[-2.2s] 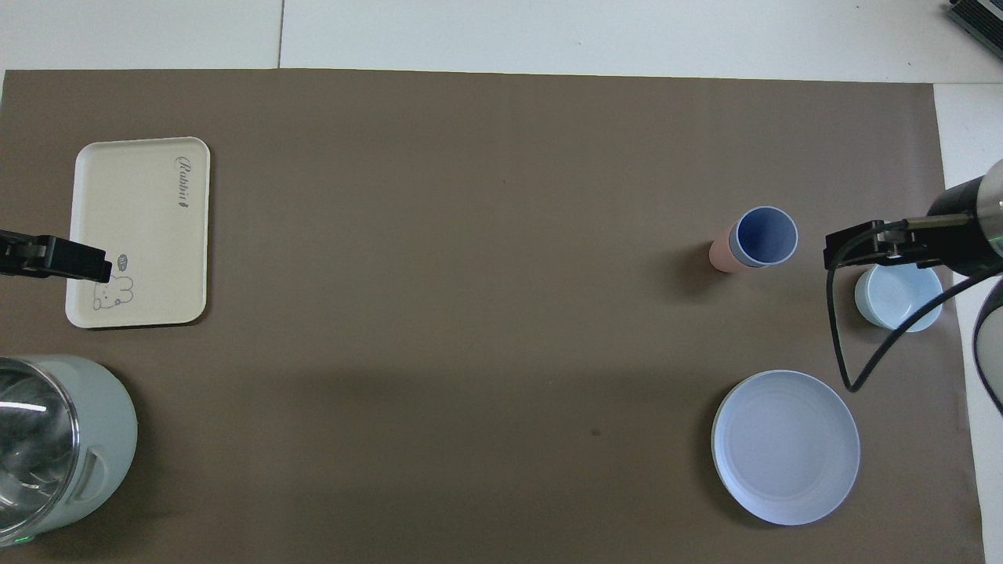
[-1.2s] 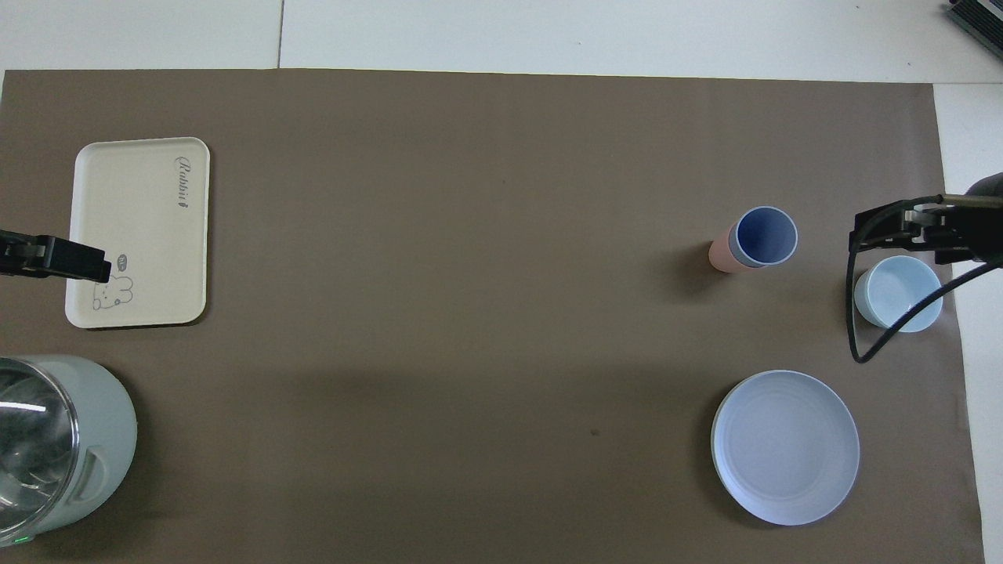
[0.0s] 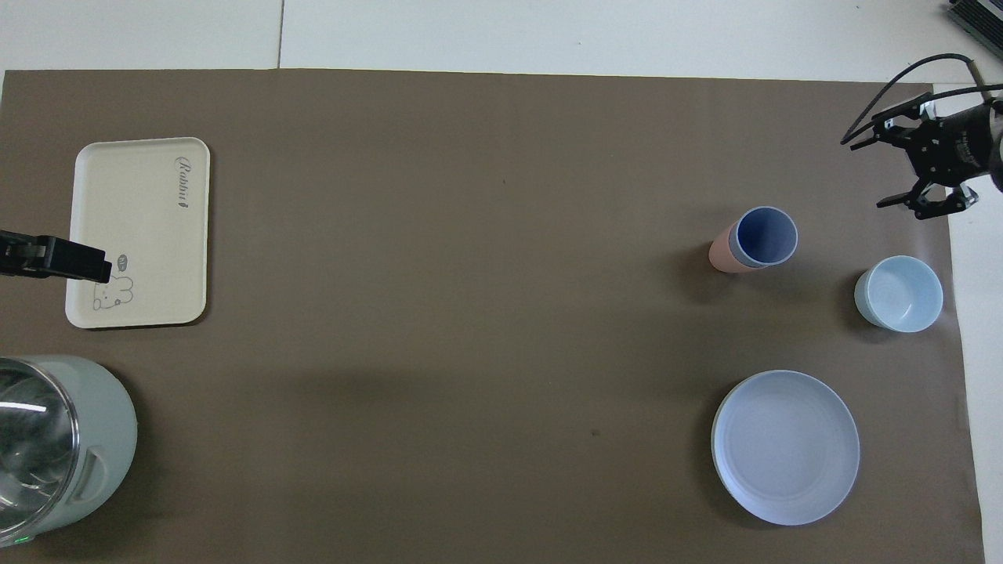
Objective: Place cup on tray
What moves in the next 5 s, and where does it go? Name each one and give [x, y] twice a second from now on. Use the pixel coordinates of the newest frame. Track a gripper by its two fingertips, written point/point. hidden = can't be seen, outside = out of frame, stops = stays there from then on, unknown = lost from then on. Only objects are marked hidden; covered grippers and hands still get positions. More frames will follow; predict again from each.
blue cup: [755, 240] [755, 240] [754, 241] [751, 244] [748, 246] [747, 248] [722, 246] [635, 233] [525, 220] [493, 227] [495, 224]
pink cup: [744, 246] [744, 246] [743, 246] [740, 249] [737, 252] [736, 253] [712, 251] [628, 238] [525, 226] [496, 233] [497, 230]
robot's left gripper: [97, 268]/[7, 262] [97, 268]/[7, 262] [91, 265]/[1, 262] [111, 272]/[22, 268] [102, 273]/[14, 270] [102, 273]/[14, 270] [103, 273]/[14, 270] [172, 260]/[87, 267] [371, 220]/[309, 270] [419, 216]/[376, 260] [459, 213]/[415, 255]
robot's right gripper: [886, 198]/[860, 145] [828, 214]/[814, 163] [769, 241]/[758, 193] [752, 261]/[742, 212] [750, 279]/[738, 230] [732, 282]/[725, 234] [696, 280]/[689, 237] [639, 266]/[632, 218] [540, 256]/[540, 205] [504, 261]/[505, 207] [503, 261]/[505, 207]

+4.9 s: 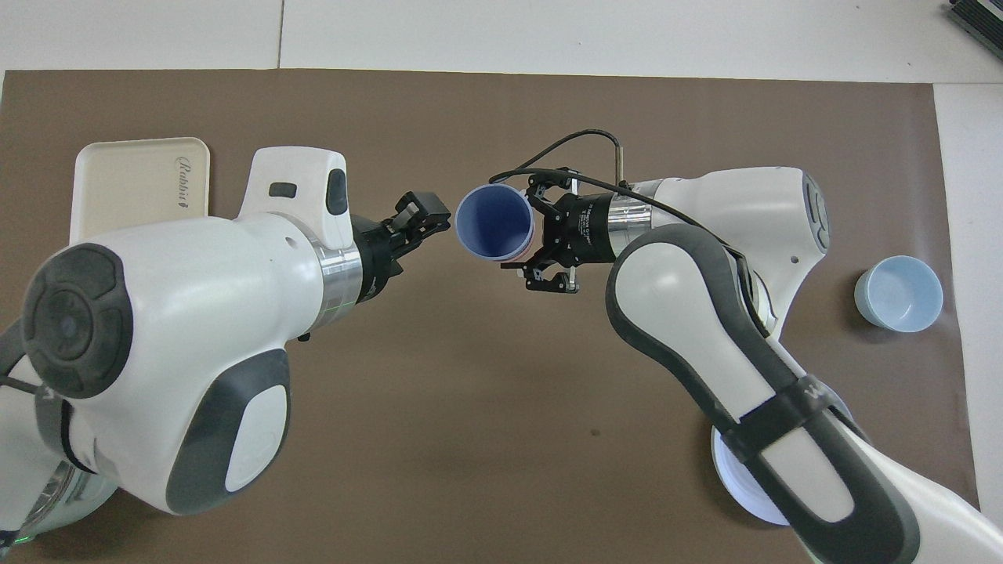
blue cup: [495, 224] [495, 220] [486, 210] [401, 194] [236, 176] [131, 182] [126, 207] [137, 228] stops
pink cup: [497, 230] [500, 228] [503, 225] [541, 213] [633, 185] [736, 201] [769, 217] [779, 225] stops
robot's left gripper: [453, 211]/[410, 253] [477, 223]/[450, 248] [460, 225]/[456, 229] [344, 195]/[341, 199] [180, 187]/[176, 190] [79, 185]/[76, 187] [84, 219]/[81, 220] [110, 220]/[86, 228] [98, 209]/[27, 213] [205, 261]/[133, 251] [166, 262]/[82, 252]
robot's right gripper: [504, 261]/[506, 206] [502, 261]/[504, 205] [506, 255]/[508, 200] [519, 247]/[524, 192] [622, 221]/[632, 170] [725, 233]/[732, 186] [756, 252]/[761, 208] [762, 250]/[767, 207] [758, 257]/[763, 215] [768, 257]/[774, 213] [800, 267]/[807, 215]

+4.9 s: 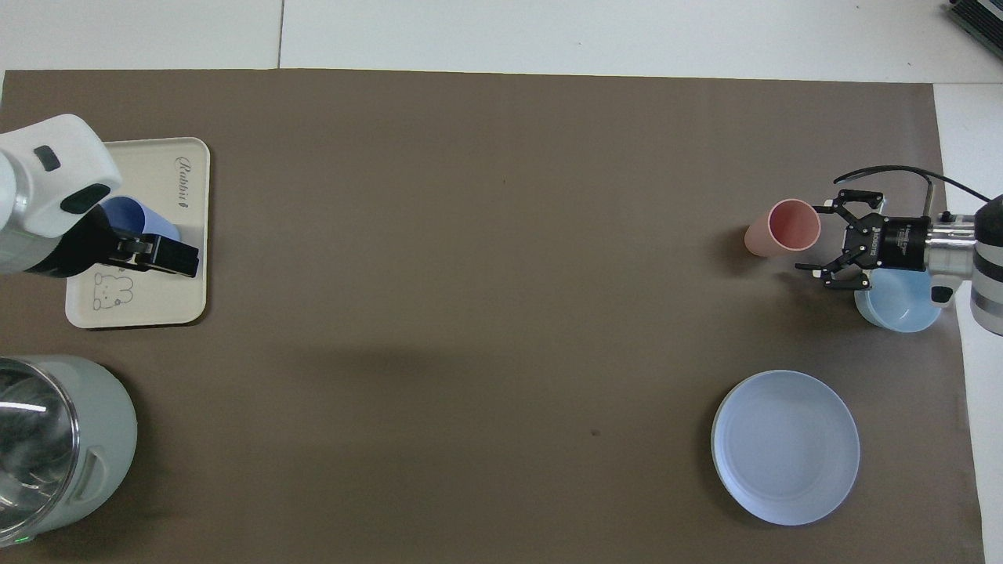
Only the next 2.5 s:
robot's left gripper: [187, 264]/[108, 254] [131, 259]/[43, 251] [149, 278]/[65, 270] [135, 277]/[50, 271] [133, 278]/[47, 272] [124, 282]/[37, 275]
robot's right gripper: [792, 262]/[802, 210] [848, 275]/[839, 222] [903, 265]/[870, 216] [866, 262]/[809, 227] [823, 262]/[752, 240] [856, 248]/[777, 231]

